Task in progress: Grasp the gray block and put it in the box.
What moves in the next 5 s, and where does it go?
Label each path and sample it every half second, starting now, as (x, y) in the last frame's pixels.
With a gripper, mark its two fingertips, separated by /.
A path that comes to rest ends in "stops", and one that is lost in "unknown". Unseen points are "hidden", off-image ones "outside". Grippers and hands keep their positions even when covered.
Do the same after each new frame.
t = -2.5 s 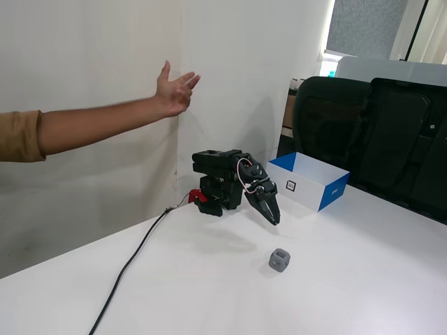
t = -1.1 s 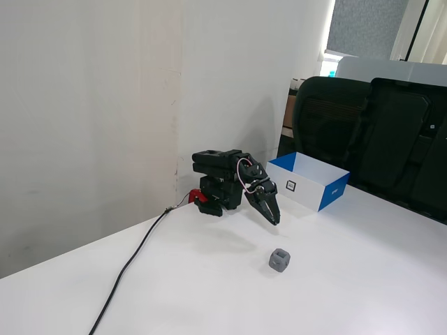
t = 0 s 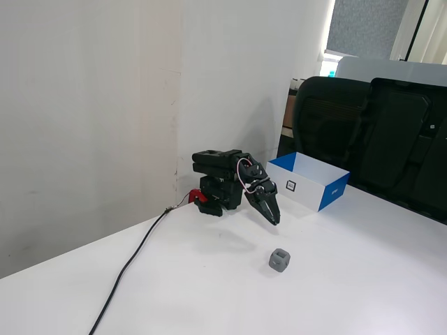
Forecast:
gray block: (279, 260) (279, 260) (279, 260) (279, 260) (279, 260) (279, 260) (279, 260) (279, 260) (279, 259) (279, 257) (287, 244)
black robot gripper: (275, 225)/(279, 223) (277, 224)/(281, 222) (270, 223)/(274, 222) (270, 223)/(274, 223) (273, 232)/(277, 233) (274, 239)/(285, 247) (274, 245)/(288, 257) (272, 250)/(288, 263) (274, 250)/(289, 264) (276, 249)/(289, 262) (284, 238)/(297, 249)

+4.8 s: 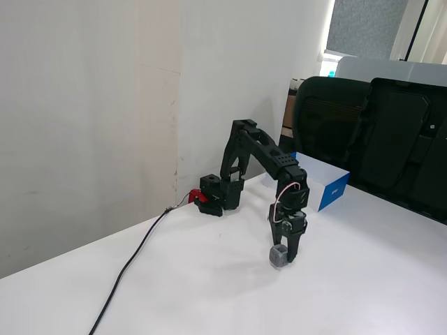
gray block: (279, 255) (297, 226) (315, 197) (326, 169) (311, 158) hidden hidden hidden hidden hidden hidden
black robot gripper: (277, 248)/(290, 262) (293, 222)/(307, 229) (310, 196)/(324, 197) (319, 171)/(333, 167) (305, 161)/(317, 156) (299, 158)/(312, 154) (305, 162)/(309, 160) (321, 176)/(325, 175) (306, 194)/(311, 193) (292, 210)/(296, 209) (282, 219)/(286, 217)

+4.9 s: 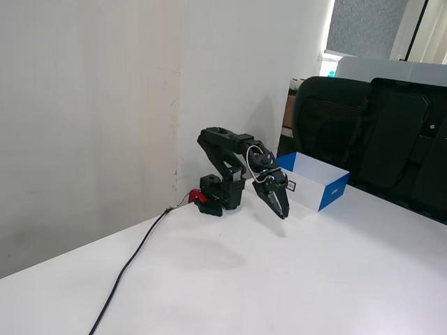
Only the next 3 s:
black robot gripper: (283, 219)/(286, 217) (281, 219)/(284, 217) (275, 224)/(279, 221) (272, 227)/(275, 224) stops

